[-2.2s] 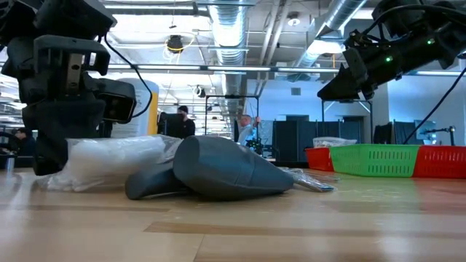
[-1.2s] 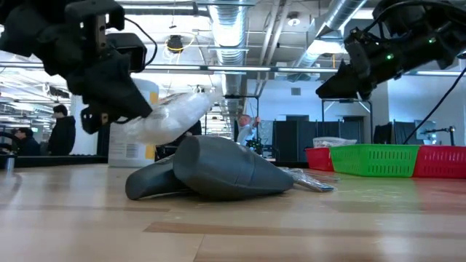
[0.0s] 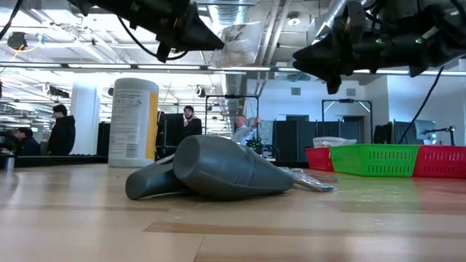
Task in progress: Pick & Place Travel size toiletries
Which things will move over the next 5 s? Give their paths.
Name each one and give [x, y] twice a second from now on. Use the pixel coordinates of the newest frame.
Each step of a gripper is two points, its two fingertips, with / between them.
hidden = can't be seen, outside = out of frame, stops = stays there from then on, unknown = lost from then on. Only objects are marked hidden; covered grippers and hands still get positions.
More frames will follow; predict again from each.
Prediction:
large clear bag of white cotton: [237, 45] [248, 60] [254, 57] [256, 57] [256, 57] [262, 65] [288, 84] [316, 107] [330, 124] [330, 134] [328, 141]
robot's left gripper: [222, 46]/[222, 46] [231, 60]/[231, 60] [242, 55]/[242, 55] [242, 55]/[242, 55] [241, 55]/[242, 55] [238, 57]/[242, 55] [229, 52]/[236, 48] [230, 49]/[236, 44] stops
robot's right gripper: [291, 57]/[291, 64] [275, 38]/[274, 51] [276, 39]/[274, 51] [275, 36]/[274, 44] [275, 40]/[275, 41] [275, 46]/[275, 46] [296, 63]/[296, 63] [321, 87]/[321, 87] [332, 105]/[332, 105] [329, 123]/[329, 123] [334, 135]/[334, 135]

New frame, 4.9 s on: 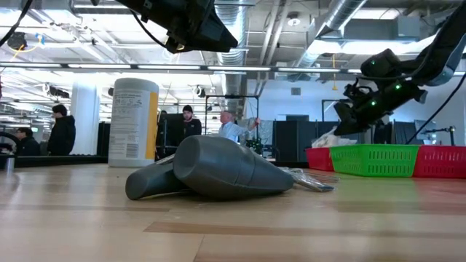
robot's left gripper: [230, 48]/[236, 44] [230, 48]/[236, 44] [232, 48]/[237, 43] [220, 82]/[226, 75] [207, 114]/[212, 105] [206, 161]/[213, 152] [210, 158]/[218, 148] [210, 159]/[218, 148] [222, 165]/[230, 154] [216, 169]/[225, 159] [208, 180]/[218, 170]
robot's right gripper: [334, 135]/[334, 135] [335, 138]/[338, 139] [337, 125]/[342, 126] [330, 112]/[333, 114] [320, 99]/[321, 102] [318, 92]/[319, 96] [318, 90]/[318, 93] [318, 90]/[318, 93] [318, 85]/[317, 89] stops

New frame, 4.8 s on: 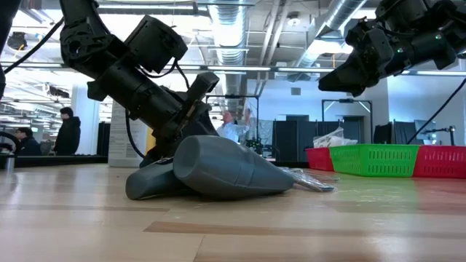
slim toiletry in clear wrapper: [307, 175] [307, 175] [312, 175] [324, 176] [330, 177] stops
green plastic basket: [374, 160] [374, 160] [374, 160] [374, 160] [371, 160] [364, 158] [358, 156] stops
robot's left gripper: [213, 173]/[222, 162] [214, 178]/[224, 169] [227, 168]/[236, 159] [244, 176]/[244, 176] [233, 163]/[233, 163] [236, 161]/[236, 161] [239, 157]/[239, 157] stops
robot's right gripper: [318, 84]/[317, 88] [318, 83]/[317, 87] [318, 84]/[317, 88] [318, 85]/[318, 88] [323, 99]/[322, 104] [309, 132]/[309, 137] [299, 145]/[300, 152] [294, 124]/[295, 132] [289, 115]/[290, 124] [285, 110]/[286, 119] [272, 143]/[273, 151]

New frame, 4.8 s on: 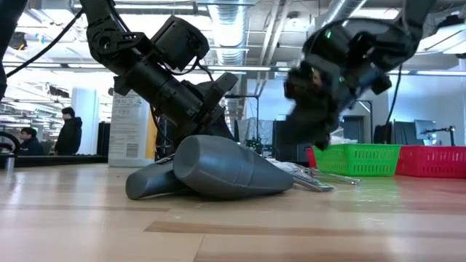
small white plastic packet: [280, 167] [280, 167] [281, 167] [284, 167] [281, 168] [274, 165] [273, 150] [291, 131] [308, 130] [325, 133] [331, 136]
green plastic basket: [357, 160] [358, 160] [360, 160] [367, 160] [370, 160] stops
robot's right gripper: [277, 136]/[278, 144] [277, 153]/[279, 160] [279, 155]/[282, 161] [289, 160]/[292, 166] [288, 165]/[291, 170] [279, 175]/[279, 175] [274, 139]/[274, 139] [291, 113]/[291, 113] [316, 107]/[316, 107] [334, 118]/[334, 118] [348, 138]/[348, 138]

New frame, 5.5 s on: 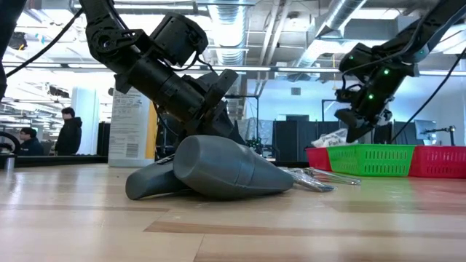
slim toiletry in clear wrapper: [330, 177] [330, 177] [330, 177] [330, 177] [330, 177] [330, 177] [325, 176] [324, 175] [325, 155] [347, 125] [363, 122]
robot's right gripper: [348, 143]/[348, 143] [343, 142]/[346, 141] [343, 129]/[348, 128] [333, 112]/[336, 116] [339, 122]/[341, 128] [331, 152]/[335, 156] [322, 172]/[326, 172] [320, 182]/[324, 181] [322, 170]/[324, 169] [340, 117]/[342, 118] [360, 125]/[362, 124]

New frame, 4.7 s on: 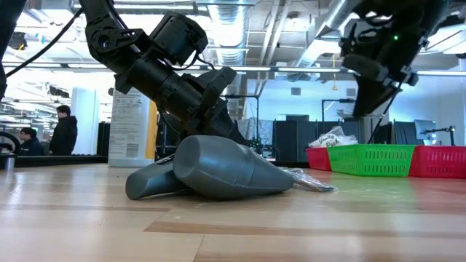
slim toiletry in clear wrapper: [361, 115] [365, 127] [365, 141] [366, 155] hidden hidden hidden hidden hidden hidden hidden
dark toiletry in clear wrapper: [301, 179] [300, 179] [300, 179] [300, 179] [300, 179] [300, 179] [300, 179] [284, 176] [282, 175] [298, 178] [301, 179]
robot's left gripper: [245, 146]/[246, 145] [245, 146]/[246, 145] [245, 145]/[246, 145] [245, 145]/[246, 145] [246, 146]/[246, 145] [247, 145]/[247, 145] [241, 152]/[246, 142] [236, 163]/[243, 152] [242, 163]/[249, 150] stops
robot's right gripper: [356, 117]/[358, 117] [362, 130]/[364, 129] [361, 147]/[363, 146] [356, 147]/[359, 146] [351, 146]/[360, 143] [342, 138]/[348, 136] [334, 127]/[339, 126] [327, 122]/[333, 122] [326, 122]/[331, 121] stops

